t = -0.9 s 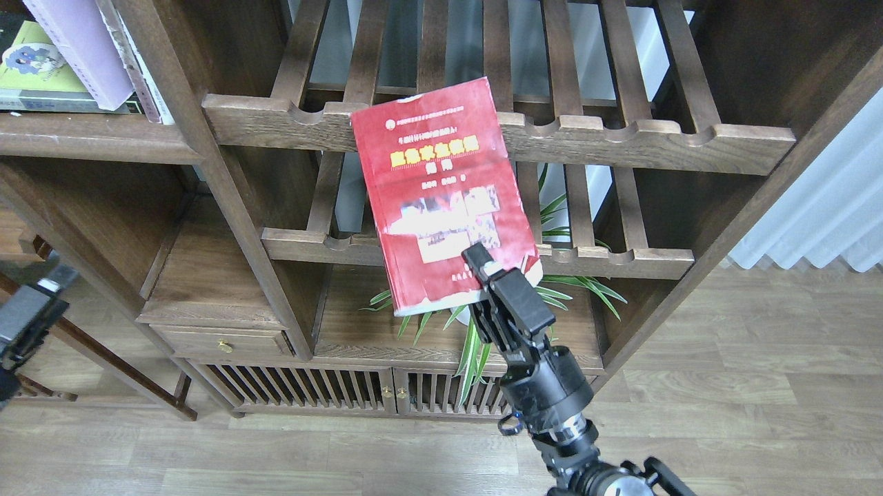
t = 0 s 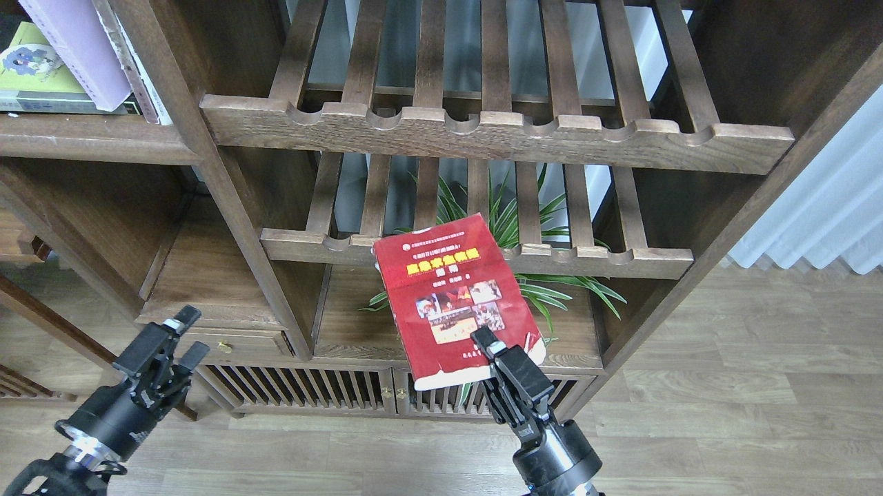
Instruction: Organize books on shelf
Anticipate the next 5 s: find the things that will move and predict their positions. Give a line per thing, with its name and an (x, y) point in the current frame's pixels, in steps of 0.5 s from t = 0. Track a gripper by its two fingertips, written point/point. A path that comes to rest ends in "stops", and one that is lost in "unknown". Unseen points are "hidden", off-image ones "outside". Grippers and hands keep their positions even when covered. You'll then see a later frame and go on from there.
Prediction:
red paperback book: (457, 302) (430, 346) (407, 357) (411, 358) (321, 319) (180, 257) (64, 199) (10, 113) hidden hidden hidden
robot's left gripper: (199, 311)/(253, 344) (263, 312)/(314, 348) (357, 331)/(399, 366) (415, 348)/(417, 351) (338, 325)/(340, 326) (146, 228)/(149, 230) outside outside outside outside outside
robot's right gripper: (476, 337)/(470, 340) (437, 373)/(432, 376) (426, 376)/(422, 380) (428, 384)/(422, 389) (455, 369)/(401, 417) (459, 360)/(406, 406) stops

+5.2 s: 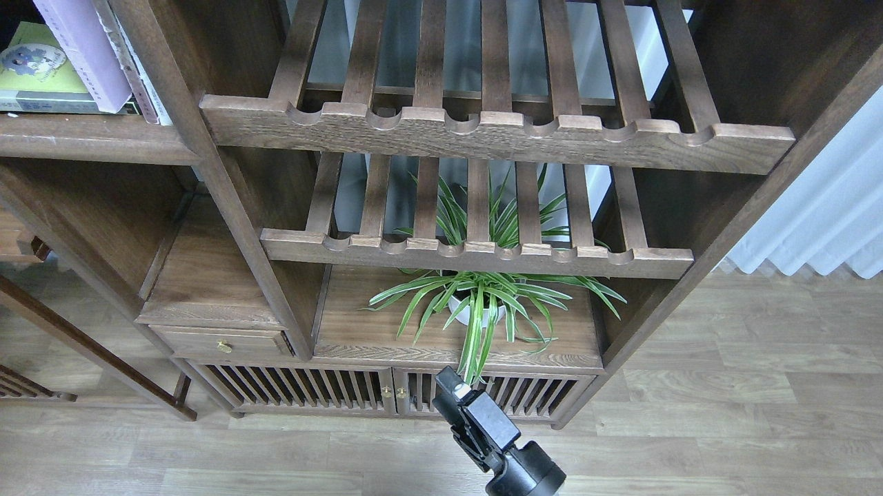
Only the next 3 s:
red paperback book: hidden hidden hidden (50, 12) (75, 54) stops
robot's left gripper: outside outside outside outside outside outside outside/(37, 118)
robot's right gripper: (462, 361)/(410, 406) (462, 361)/(410, 405) (463, 360)/(411, 405) (464, 360)/(411, 404) (464, 360)/(411, 404) (476, 343)/(422, 385) (479, 336)/(426, 377)

